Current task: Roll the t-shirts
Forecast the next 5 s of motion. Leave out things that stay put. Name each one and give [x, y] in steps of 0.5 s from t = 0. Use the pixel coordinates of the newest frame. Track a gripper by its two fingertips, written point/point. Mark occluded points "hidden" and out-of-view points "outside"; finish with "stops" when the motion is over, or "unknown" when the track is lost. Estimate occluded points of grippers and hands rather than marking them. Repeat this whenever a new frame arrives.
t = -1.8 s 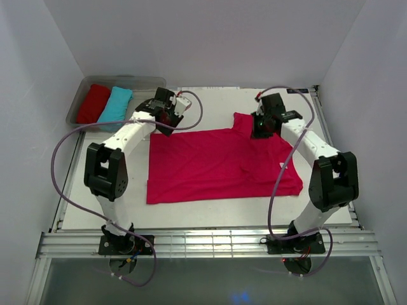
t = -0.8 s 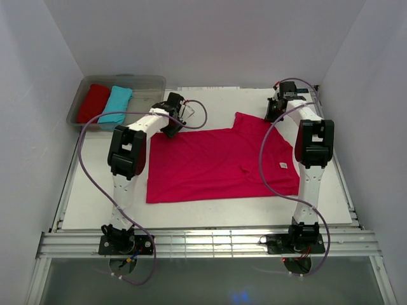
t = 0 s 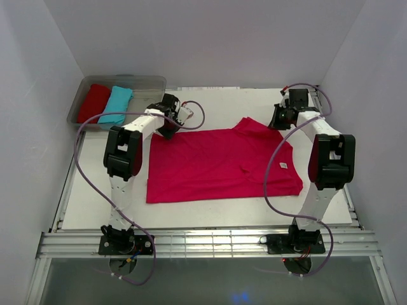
pink t-shirt: [223, 163] [223, 170] [223, 173] stops
robot's left gripper: [169, 139]/[169, 139] [166, 149]/[166, 149] [161, 160]/[161, 160] [155, 166]/[161, 174] [142, 162]/[150, 169] [147, 167]/[153, 173] [152, 170]/[152, 170] [149, 166]/[149, 166] [146, 166]/[146, 166] stops
robot's right gripper: [269, 128]/[269, 128] [275, 147]/[275, 147] [279, 161]/[279, 161] [276, 167]/[284, 169] [264, 142]/[274, 143] [240, 144]/[249, 144] [243, 147]/[243, 147] [246, 147]/[246, 147] [247, 170]/[247, 170] [243, 188]/[248, 189] [246, 159]/[261, 161]

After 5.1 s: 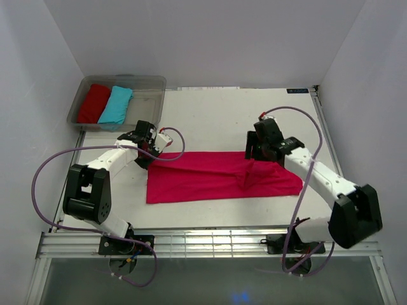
robot's left gripper: [145, 166]/[145, 166] [145, 166]/[145, 166] [145, 166]/[145, 166] [145, 166]/[145, 166] [146, 165]/[146, 165] [146, 165]/[146, 165] [147, 169]/[147, 169] [147, 172]/[147, 172] [147, 174]/[147, 174] [149, 152]/[154, 156] [157, 161]/[161, 164]
robot's right gripper: [246, 156]/[260, 157] [252, 164]/[258, 164] [262, 172]/[262, 172] [272, 184]/[273, 185] [273, 179]/[282, 184] [269, 177]/[269, 177] [278, 159]/[290, 165] [286, 159]/[287, 159] [285, 159]/[287, 159] [289, 148]/[297, 151] [277, 167]/[277, 167]

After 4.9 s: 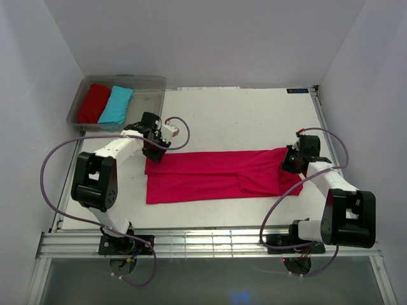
pink t-shirt: [223, 175] [223, 175] [223, 174] [223, 174] [219, 169] [214, 164] [212, 161] [214, 158] stops
robot's left gripper: [156, 159]/[160, 162] [157, 161]/[160, 164] [158, 161]/[162, 165] [158, 158]/[162, 162] [156, 176]/[160, 180] [167, 194]/[170, 201] [154, 182]/[159, 189] [163, 200]/[167, 207] [186, 204]/[188, 210] [177, 196]/[179, 205] [171, 194]/[173, 204]
robot's right gripper: [280, 167]/[280, 167] [279, 168]/[279, 168] [290, 160]/[294, 162] [291, 186]/[291, 186] [286, 157]/[286, 157] [260, 113]/[260, 113] [266, 121]/[266, 121] [252, 121]/[252, 121] [241, 107]/[241, 107] [262, 110]/[268, 113] [242, 192]/[247, 193]

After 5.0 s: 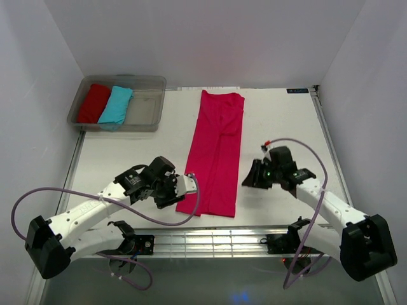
robot's left gripper: [171, 194]/[173, 204] [170, 198]/[172, 207] [172, 198]/[173, 208] [183, 203]/[182, 215] [187, 208]/[182, 219] [192, 207]/[189, 213] [191, 210]/[191, 210] [197, 206]/[197, 206] stops
robot's right gripper: [242, 184]/[247, 185] [226, 208]/[233, 211] [236, 211]/[236, 211] [239, 211]/[244, 212] [232, 187]/[247, 178] [238, 223]/[236, 208] [239, 225]/[237, 214] [238, 224]/[237, 215] [237, 218]/[237, 211] [234, 212]/[234, 201] [238, 221]/[236, 207]

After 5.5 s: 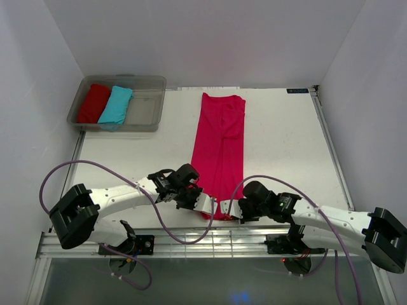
pink t-shirt: [219, 159] [219, 153] [218, 150] stops
robot's left gripper: [196, 205]/[196, 205] [198, 189]/[198, 189] [194, 185]/[194, 185] [193, 182]/[193, 182] [192, 169]/[194, 175] [191, 169]/[194, 173] [193, 173]/[195, 176] [192, 173]/[195, 176] [194, 174]/[194, 174] [193, 173]/[193, 173] [188, 174]/[188, 174]
robot's right gripper: [238, 215]/[238, 214] [238, 200]/[238, 199] [239, 193]/[239, 192] [237, 189]/[239, 187] [236, 182]/[241, 174] [237, 178]/[244, 175] [238, 191]/[245, 190] [238, 190]/[241, 190] [240, 191]/[240, 191] [239, 183]/[239, 183] [239, 186]/[239, 186]

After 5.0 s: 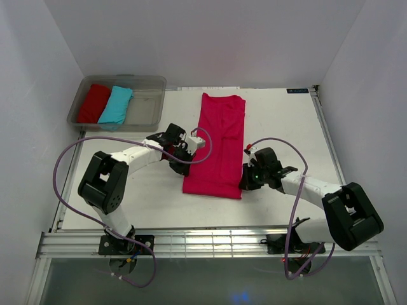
robot's left gripper: [188, 174]/[188, 174] [185, 165]/[190, 170] [187, 185]/[187, 194] [187, 185]/[186, 193] [187, 189]/[187, 189] [183, 202]/[183, 202] [184, 190]/[184, 190] [185, 184]/[185, 184] [185, 173]/[186, 177] [185, 185]/[186, 191] [185, 187]/[186, 195]
robot's right gripper: [239, 186]/[239, 186] [238, 175]/[245, 173] [236, 187]/[241, 179] [234, 200]/[236, 190] [235, 193]/[235, 193] [235, 203]/[235, 203] [236, 192]/[236, 192] [236, 189]/[238, 185] [238, 176]/[242, 172] [233, 185]/[233, 185] [231, 185]/[231, 185]

